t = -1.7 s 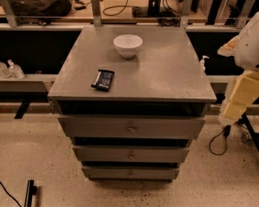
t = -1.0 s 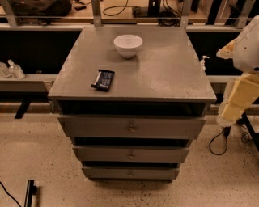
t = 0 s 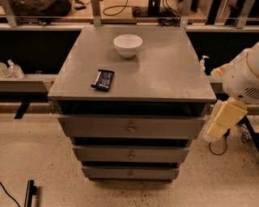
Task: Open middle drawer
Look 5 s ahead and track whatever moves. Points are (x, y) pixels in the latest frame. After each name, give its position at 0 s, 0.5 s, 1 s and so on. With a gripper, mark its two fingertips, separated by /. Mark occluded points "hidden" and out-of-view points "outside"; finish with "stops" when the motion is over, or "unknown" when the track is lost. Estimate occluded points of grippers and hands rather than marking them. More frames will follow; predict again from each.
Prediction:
gripper with yellow fingers: (212, 73)/(209, 139) (197, 106)/(199, 166) (187, 122)/(192, 180) (179, 130)/(186, 188) (172, 139)/(181, 196) (165, 150)/(176, 204) (154, 151)/(162, 202) (147, 150)/(152, 198) (152, 151)/(157, 199) (152, 146)/(156, 188) (151, 144)/(154, 184)

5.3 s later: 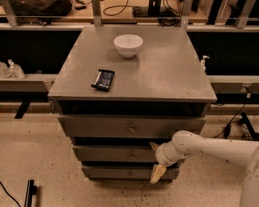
gripper with yellow fingers: (150, 143)/(153, 182) (149, 143)/(151, 174) (148, 144)/(149, 167) (148, 147)/(147, 162) (147, 153)/(147, 162) (147, 153)/(147, 162) (147, 153)/(146, 163) (149, 146)/(151, 179) (156, 146)/(161, 189) (161, 151)/(169, 198) (171, 159)/(181, 204)

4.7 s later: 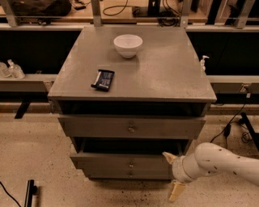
gripper with yellow fingers: (163, 153)/(171, 201) (175, 163)/(187, 205) (176, 163)/(188, 205) (171, 158)/(183, 204) (166, 153)/(178, 203) (161, 148)/(172, 193) (159, 150)/(167, 188) (158, 153)/(161, 182) (157, 156)/(159, 177) (157, 160)/(159, 175) (157, 164)/(158, 173)

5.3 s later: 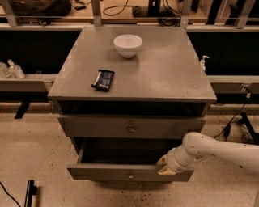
gray wooden drawer with knob: (130, 162) (130, 162) (130, 162) (130, 162) (130, 162) (130, 165) (130, 170) stops
gripper with yellow fingers: (157, 164)/(158, 173) (158, 157)/(164, 185) (159, 150)/(167, 190) (156, 156)/(164, 190) (156, 162)/(160, 190) (156, 172)/(161, 190) (158, 184)/(169, 202) (154, 170)/(175, 205) (150, 160)/(169, 198) (147, 160)/(153, 175) (147, 168)/(150, 175)

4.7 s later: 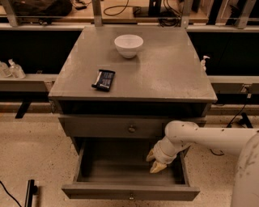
gray wooden drawer with knob: (130, 170) (130, 170) (130, 170) (130, 171) (130, 172) (130, 173) (130, 173) (130, 173) (130, 175) stops
gripper with yellow fingers: (147, 160)/(151, 172) (148, 172)/(149, 176) (146, 182)/(148, 183) (145, 184)/(147, 186) (145, 185)/(146, 187) (145, 187)/(147, 189) (144, 186)/(146, 188) (142, 184)/(144, 186) (138, 189)/(140, 190) (135, 193)/(137, 195) (135, 194)/(138, 196)

